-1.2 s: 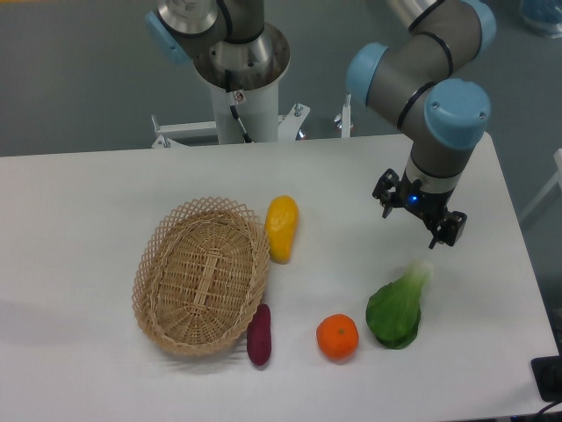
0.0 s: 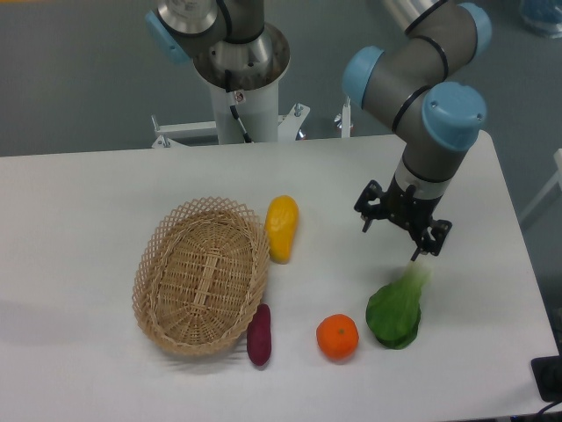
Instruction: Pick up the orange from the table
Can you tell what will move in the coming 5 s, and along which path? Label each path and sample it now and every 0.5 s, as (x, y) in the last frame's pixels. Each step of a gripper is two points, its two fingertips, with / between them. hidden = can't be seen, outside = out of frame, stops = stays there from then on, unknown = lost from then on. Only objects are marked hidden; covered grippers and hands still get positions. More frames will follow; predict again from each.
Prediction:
orange: (337, 337) (337, 337) (337, 337) (337, 337) (337, 337) (337, 337) (338, 335) (340, 327) (359, 295) (388, 267) (399, 259)
gripper: (413, 255)/(369, 229) (391, 277)/(346, 252) (374, 302)/(330, 275) (364, 325)/(320, 301) (365, 339)/(321, 315) (359, 341)/(317, 317) (358, 346)/(318, 324) (350, 339)/(332, 330) (369, 300)/(350, 290) (402, 271)/(383, 259) (413, 260)/(395, 248)

